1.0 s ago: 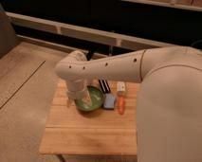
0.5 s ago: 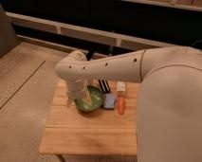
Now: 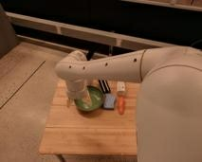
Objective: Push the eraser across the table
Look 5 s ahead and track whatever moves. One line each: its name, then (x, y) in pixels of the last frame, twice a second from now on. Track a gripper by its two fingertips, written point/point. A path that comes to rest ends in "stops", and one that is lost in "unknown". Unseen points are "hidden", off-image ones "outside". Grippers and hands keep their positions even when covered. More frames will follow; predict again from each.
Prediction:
robot's right gripper: (69, 107)/(89, 105) (69, 107)/(89, 105) (72, 107)/(86, 105) (80, 97)/(82, 96) (90, 86)/(91, 86) (94, 87)/(95, 87) (109, 88)/(111, 87) (109, 88)/(110, 88) (111, 88)/(112, 88) (108, 89)/(109, 89) (107, 89)/(108, 89)

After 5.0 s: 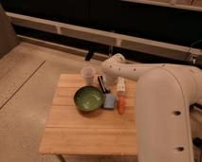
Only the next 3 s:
black and white striped eraser: (104, 84) (104, 84) (104, 84) (104, 84) (103, 82) (103, 80) (102, 78)
robot's right gripper: (107, 89)/(108, 89) (108, 92)/(110, 92) (106, 91)/(108, 91) (107, 92)/(108, 92) (106, 88)/(107, 88) (108, 83)/(109, 83) (109, 79)/(110, 78)

